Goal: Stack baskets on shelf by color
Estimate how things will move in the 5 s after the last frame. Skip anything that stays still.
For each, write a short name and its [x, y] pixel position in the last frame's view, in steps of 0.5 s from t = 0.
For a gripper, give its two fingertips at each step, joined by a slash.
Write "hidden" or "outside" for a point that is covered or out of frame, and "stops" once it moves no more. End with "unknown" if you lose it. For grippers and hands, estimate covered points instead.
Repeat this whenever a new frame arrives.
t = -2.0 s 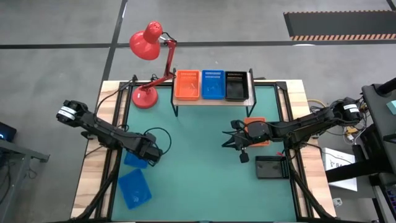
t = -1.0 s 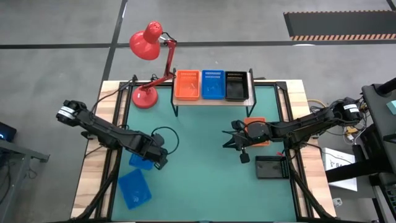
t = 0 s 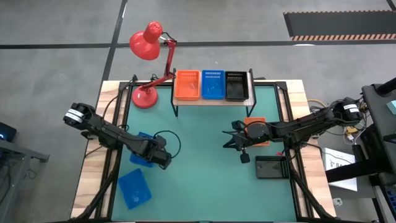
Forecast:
blue plastic basket: [144, 150] [139, 150] [139, 151] [147, 153] [167, 158] [182, 162] [186, 163] [188, 163] [190, 162] [195, 159] [202, 151]
robot's left gripper: [158, 155]/[159, 156] [162, 157]/[162, 158] [149, 148]/[153, 152] [149, 148]/[152, 151] [167, 164]/[167, 164] [181, 172]/[181, 172] [182, 172]/[182, 172] [183, 174]/[183, 174] [186, 169]/[185, 174] [187, 161]/[185, 168] [180, 148]/[180, 153]
robot's right gripper: [223, 147]/[223, 147] [223, 147]/[223, 147] [223, 147]/[223, 147] [223, 147]/[223, 147] [223, 152]/[223, 152] [214, 164]/[210, 157] [198, 171]/[192, 164] [197, 176]/[193, 172] [196, 174]/[196, 174] [202, 173]/[202, 173] [207, 167]/[207, 167]

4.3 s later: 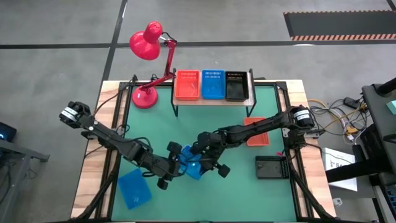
blue plastic basket: [192, 162] [199, 154] [204, 132] [209, 99] [213, 80] [213, 81] [212, 81] [212, 82] stops
robot's left gripper: [187, 166]/[184, 174] [184, 151]/[183, 156] [177, 146]/[176, 150] stops
robot's right gripper: [200, 175]/[200, 175] [205, 171]/[205, 171] [206, 152]/[206, 152] [205, 109]/[205, 109] [207, 90]/[207, 90] [207, 90]/[207, 90] [206, 91]/[206, 91] [206, 92]/[206, 92] [207, 94]/[207, 91] [209, 115]/[208, 112] [216, 156]/[216, 156]

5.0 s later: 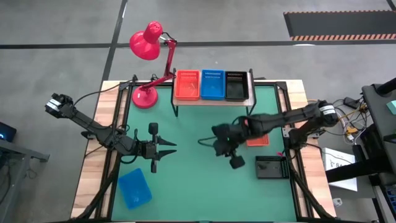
orange plastic basket: [256, 131] [256, 131] [256, 131] [256, 131] [256, 131] [254, 133] [252, 134] [236, 141] [218, 136] [209, 116] [203, 88]
robot's right gripper: [216, 156]/[216, 156] [235, 144]/[235, 144] [253, 150]/[253, 146] [259, 151]/[259, 144] [258, 148]/[259, 142] [255, 149]/[255, 146] [249, 148]/[249, 147] [239, 154]/[239, 154] [220, 157]/[220, 157] [210, 131]/[210, 131] [200, 106]/[200, 106]

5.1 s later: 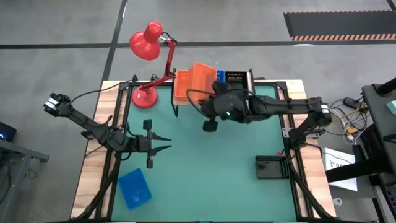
orange plastic basket: [202, 82] [191, 79] [192, 77] [192, 77] [191, 77] [188, 82] stops
robot's left gripper: [171, 140]/[171, 145] [171, 140]/[171, 144] [171, 140]/[171, 144] [171, 140]/[171, 144] [171, 140]/[171, 144] [171, 140]/[171, 144] [171, 140]/[171, 144] [171, 140]/[171, 144] [171, 140]/[171, 144] [175, 142]/[176, 146] [191, 145]/[191, 149]
robot's right gripper: [199, 101]/[199, 101] [190, 96]/[191, 96] [190, 92]/[190, 92] [190, 91]/[190, 91] [189, 92]/[189, 91] [188, 93]/[189, 90] [188, 93]/[189, 89] [201, 125]/[201, 125] [212, 154]/[212, 154] [214, 158]/[214, 158] [225, 158]/[225, 158]

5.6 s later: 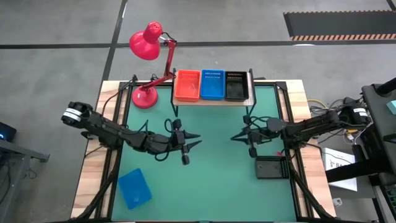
blue plastic basket: [134, 188] [134, 188] [134, 188] [134, 188] [134, 188] [135, 188] [136, 189] [147, 188] [171, 183] [202, 146] [211, 112]
robot's left gripper: [200, 136]/[201, 140] [196, 129]/[196, 130] [197, 120]/[197, 120] [175, 163]/[175, 163] [142, 204]/[143, 204] [143, 202]/[145, 210] [144, 201]/[145, 207] [153, 207]/[153, 207] [179, 198]/[179, 198] [200, 166]/[200, 166] [211, 127]/[211, 127]

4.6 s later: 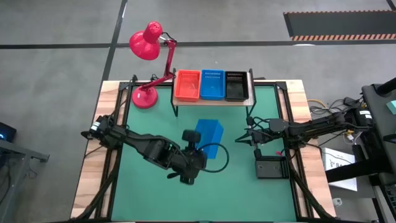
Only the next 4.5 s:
blue plastic basket: [208, 139] [212, 105] [215, 77] [213, 75] [212, 76] [212, 78] [212, 81] stops
robot's left gripper: [203, 157]/[203, 157] [211, 119]/[211, 119] [214, 93]/[214, 93] [213, 91]/[213, 91] [212, 91]/[212, 91] [213, 88]/[213, 92] [215, 103]/[215, 108] [213, 159]/[211, 164] [202, 152]/[202, 157] [185, 139]/[185, 145]
robot's right gripper: [235, 141]/[235, 141] [235, 141]/[235, 141] [235, 141]/[235, 141] [235, 141]/[235, 141] [235, 141]/[235, 141] [235, 141]/[235, 141] [235, 141]/[235, 141] [234, 140]/[234, 140] [231, 125]/[231, 125] [217, 110]/[217, 110]

